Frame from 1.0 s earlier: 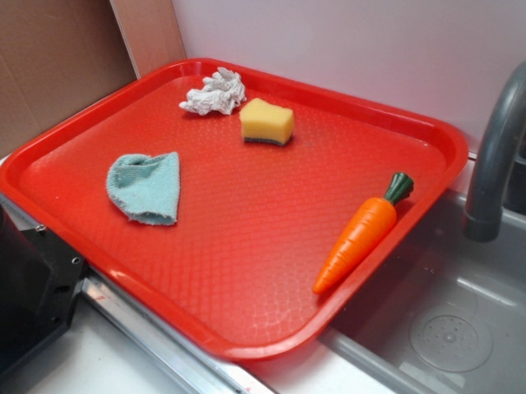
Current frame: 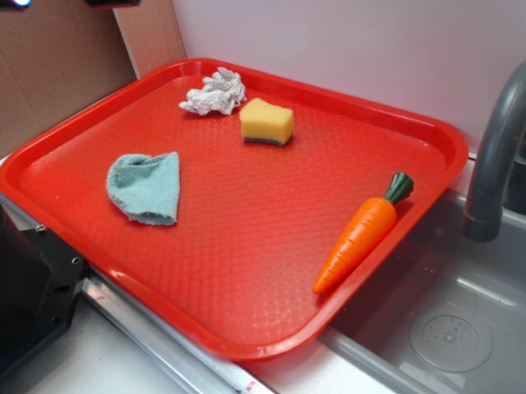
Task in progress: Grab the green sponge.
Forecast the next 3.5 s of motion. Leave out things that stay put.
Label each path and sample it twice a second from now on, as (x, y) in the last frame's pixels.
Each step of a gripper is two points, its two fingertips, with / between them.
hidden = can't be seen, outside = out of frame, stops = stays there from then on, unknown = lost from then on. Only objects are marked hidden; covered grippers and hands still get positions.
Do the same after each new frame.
yellow sponge with green scouring side: (267, 122) (267, 122) (267, 122) (267, 122) (267, 122) (271, 120) (260, 97) (237, 35)
robot's right gripper: (26, 15)/(114, 11) (125, 57)/(198, 26) (200, 99)/(239, 60) (238, 123)/(270, 86) (258, 137)/(292, 107) (269, 135)/(291, 121) (267, 114)/(286, 107) (244, 42)/(266, 35)

